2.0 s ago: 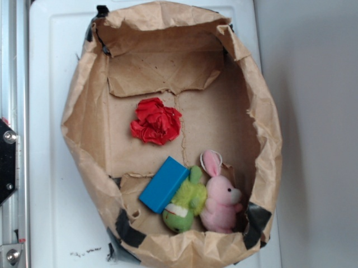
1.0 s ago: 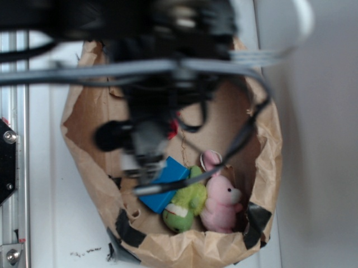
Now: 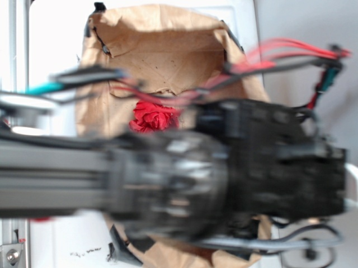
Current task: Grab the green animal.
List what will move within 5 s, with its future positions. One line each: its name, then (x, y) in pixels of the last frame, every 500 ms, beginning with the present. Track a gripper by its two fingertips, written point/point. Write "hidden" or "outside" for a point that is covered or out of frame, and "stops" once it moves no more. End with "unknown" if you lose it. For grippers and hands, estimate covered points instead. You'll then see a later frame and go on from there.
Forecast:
blue block: hidden hidden hidden hidden (164, 184) hidden hidden hidden (162, 188) stops
black robot gripper: (238, 207)/(246, 154) (185, 209)/(197, 154) (180, 209)/(196, 154) (180, 210)/(201, 159) (182, 212)/(210, 167) (185, 213)/(216, 172) (190, 213)/(221, 176) (188, 213)/(224, 178) (182, 212)/(221, 179) (182, 207)/(223, 176) (199, 183)/(241, 156)

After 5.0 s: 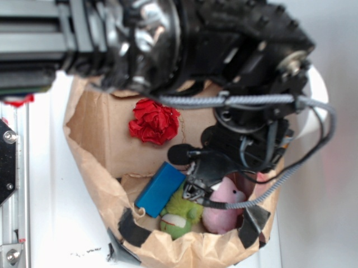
blue block: (160, 190) (159, 189) (158, 189) (158, 189) (160, 188) (163, 185) hidden (175, 183) (177, 184) (175, 184) (168, 185)
black robot gripper: (199, 183)/(241, 156) (177, 197)/(222, 175) (166, 205)/(211, 194) (164, 208)/(209, 201) (163, 207)/(208, 204) (159, 205)/(204, 211) (159, 208)/(201, 219) (161, 212)/(200, 222) (166, 212)/(200, 222) (172, 212)/(193, 219) (172, 205)/(190, 212)

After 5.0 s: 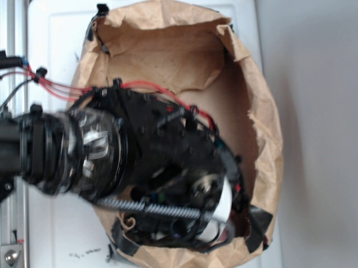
green plush animal: (185, 214) (186, 216) (186, 217) (185, 217) (185, 217) (184, 217) (180, 214) (174, 217) (172, 218) hidden hidden
pink plush bunny: (222, 204) (221, 204) (220, 204) hidden hidden hidden hidden (214, 207) (211, 207) (210, 207) (208, 208)
black robot gripper: (172, 205)/(190, 212) (179, 192)/(193, 198) (163, 187)/(204, 195) (163, 194)/(205, 202) (163, 201)/(205, 208) (162, 208)/(205, 214) (158, 205)/(201, 213) (150, 207)/(194, 216) (151, 211)/(194, 219) (152, 213)/(191, 220) (155, 214)/(182, 221)

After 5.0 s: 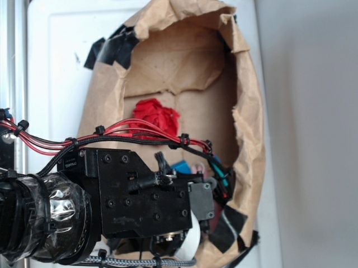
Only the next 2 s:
black robot gripper: (155, 214)/(182, 221) (157, 215)/(183, 221) (156, 210)/(181, 217) (152, 170)/(180, 174) (148, 131)/(179, 133)

